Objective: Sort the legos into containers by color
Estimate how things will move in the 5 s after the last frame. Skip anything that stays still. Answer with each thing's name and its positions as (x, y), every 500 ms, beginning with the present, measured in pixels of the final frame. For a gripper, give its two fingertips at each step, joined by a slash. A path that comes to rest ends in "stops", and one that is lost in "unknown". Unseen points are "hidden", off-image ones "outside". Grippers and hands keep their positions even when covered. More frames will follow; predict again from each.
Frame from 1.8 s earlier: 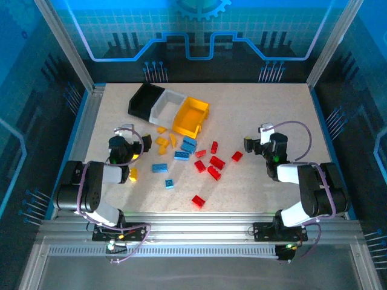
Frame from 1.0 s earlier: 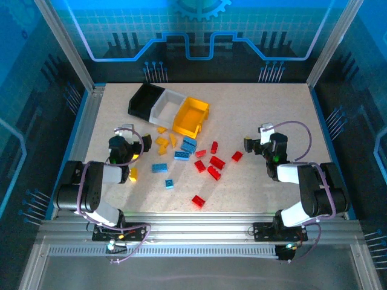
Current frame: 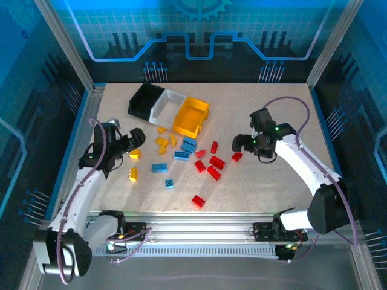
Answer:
black bin: (146, 101) (146, 101) (146, 101) (146, 101) (146, 101) (146, 101) (155, 106) (168, 112) (180, 117) stops
white bin: (168, 109) (168, 109) (168, 109) (168, 109) (168, 109) (168, 109) (179, 113) (192, 117) (205, 122) stops
yellow bin: (190, 117) (190, 117) (190, 117) (190, 117) (190, 117) (190, 117) (202, 120) (217, 124) (231, 127) stops
red lego brick: (237, 156) (237, 156) (237, 156) (237, 156) (238, 155) (207, 126) (209, 121) (221, 123) (233, 126) stops
red lego brick: (214, 147) (214, 147) (214, 147) (214, 147) (214, 147) (214, 147) (221, 149) (229, 151) (237, 152) stops
robot's left gripper: (122, 144)/(140, 134) (131, 161)/(149, 152) (130, 167)/(147, 157) (129, 168)/(146, 157) (129, 170)/(146, 159) (136, 173)/(151, 160) (136, 176)/(151, 163) (137, 174)/(153, 162) (138, 173)/(153, 160) (140, 178)/(155, 166) (154, 201)/(174, 192)
robot's right gripper: (237, 148)/(258, 152) (236, 160)/(251, 168) (230, 155)/(242, 161) (234, 155)/(243, 160) (236, 155)/(242, 158) (202, 120)/(207, 123) (188, 118)/(194, 119) (216, 127)/(222, 128) (226, 126)/(238, 129) (229, 137)/(242, 139) (224, 191)/(237, 190)

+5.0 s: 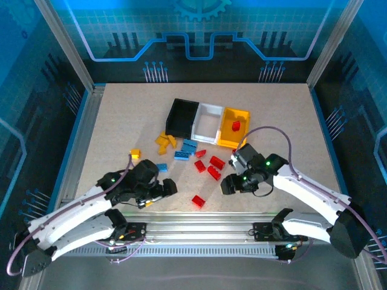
red lego brick: (198, 201) hidden (198, 201) (201, 200) (207, 185) (215, 160) (223, 135) (231, 128) (237, 131) stops
robot's left gripper: (154, 200)/(174, 192) (153, 207)/(174, 198) (140, 211)/(160, 198) (140, 212)/(160, 201) (141, 212)/(161, 202) (146, 205)/(167, 197) (147, 189)/(167, 178) (133, 177)/(152, 165) (132, 177)/(152, 166) (127, 177)/(144, 171) (127, 178)/(139, 175)
robot's right gripper: (224, 190)/(237, 189) (211, 207)/(222, 200) (190, 208)/(201, 198) (195, 204)/(205, 196) (200, 198)/(206, 194) (209, 161)/(217, 160) (226, 125)/(233, 127) (220, 119)/(231, 122) (231, 136)/(243, 139) (226, 154)/(238, 157) (227, 154)/(239, 157)

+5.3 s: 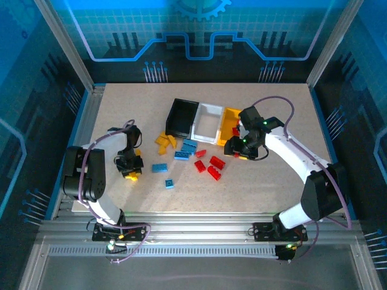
yellow lego brick: (133, 175) (144, 141) (170, 115) (186, 115) (189, 115) stops
yellow lego brick: (135, 154) (135, 154) (135, 154) (135, 154) (135, 154) (135, 154) (135, 154) (137, 152) (147, 140) (168, 121) (180, 116)
robot's left gripper: (131, 177)/(136, 175) (141, 151)/(145, 149) (175, 112)/(179, 109) (177, 113)/(184, 108) (141, 127)/(159, 119) (122, 155)/(143, 149) (128, 156)/(143, 153) (132, 155)/(141, 153) (146, 141)/(153, 135) (176, 114)/(182, 106) (178, 115)/(184, 106)
robot's right gripper: (227, 154)/(239, 157) (231, 151)/(243, 155) (235, 158)/(246, 164) (240, 165)/(252, 171) (227, 165)/(239, 169) (217, 167)/(230, 169) (219, 167)/(232, 170) (218, 167)/(231, 170) (221, 168)/(234, 171) (228, 169)/(241, 173) (235, 172)/(248, 176)

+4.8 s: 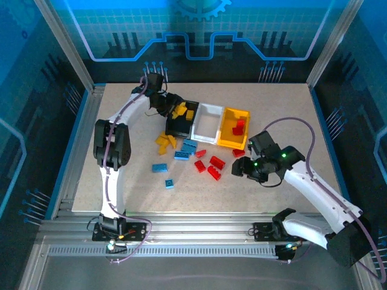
yellow lego brick: (180, 110) (180, 124) stops
long blue lego brick: (160, 168) (160, 168) (160, 168) (160, 168) (160, 168) (160, 167) (168, 156) (192, 135) (207, 125) (209, 129) (209, 129)
robot's left gripper: (178, 114)/(184, 106) (177, 116)/(184, 107) (156, 136)/(167, 129) (148, 170)/(165, 168) (150, 171)/(168, 171) (154, 170)/(167, 170) (162, 156)/(174, 154) (193, 123)/(204, 117) (202, 127)/(214, 119) (201, 126)/(214, 118) (172, 149)/(190, 144)
robot's right gripper: (234, 172)/(247, 176) (235, 172)/(248, 177) (225, 178)/(239, 181) (213, 175)/(227, 176) (214, 175)/(228, 177) (215, 176)/(229, 177) (218, 175)/(231, 176) (230, 175)/(243, 179) (239, 180)/(252, 185) (237, 182)/(250, 186) (218, 174)/(231, 174)

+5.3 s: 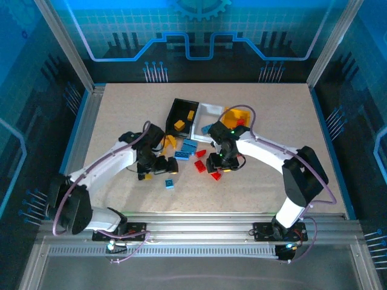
long red lego brick: (214, 173) (214, 173) (212, 175) (214, 171) (222, 155) (225, 146) (228, 137) (230, 133) stops
small blue lego brick: (169, 184) (169, 184) (169, 184) (169, 184) (169, 184) (169, 184) (169, 184) (169, 184) (169, 184) (170, 182) (173, 173)
robot's left gripper: (152, 177)/(174, 173) (148, 183)/(170, 178) (146, 186)/(168, 180) (144, 190)/(166, 183) (143, 190)/(165, 185) (149, 191)/(171, 188) (153, 190)/(174, 188) (153, 190)/(172, 188) (161, 186)/(176, 184) (166, 185)/(173, 184) (171, 174)/(177, 173)
robot's right gripper: (212, 172)/(224, 170) (209, 175)/(220, 173) (210, 176)/(218, 174) (211, 177)/(216, 176) (223, 148)/(228, 149) (230, 124)/(234, 126) (229, 127)/(238, 130) (229, 149)/(240, 152) (227, 162)/(238, 165) (227, 162)/(238, 165) (228, 164)/(239, 167)

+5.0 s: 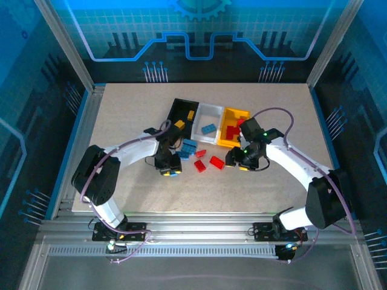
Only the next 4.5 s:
small blue lego brick: (173, 173) (172, 127) (189, 123) (205, 120) (205, 125) (206, 131) stops
robot's left gripper: (171, 174)/(177, 172) (171, 128)/(176, 125) (180, 119)/(186, 116) (202, 121)/(209, 117) (197, 125)/(209, 120) (172, 156)/(186, 150) (161, 169)/(176, 163) (159, 170)/(174, 164) (156, 174)/(171, 167) (156, 174)/(172, 167)
robot's right gripper: (228, 165)/(239, 168) (226, 175)/(238, 178) (236, 192)/(248, 194) (245, 204)/(258, 206) (246, 191)/(260, 194) (232, 160)/(245, 164) (212, 160)/(229, 163) (208, 160)/(225, 161) (209, 164)/(222, 162) (215, 166)/(220, 165)

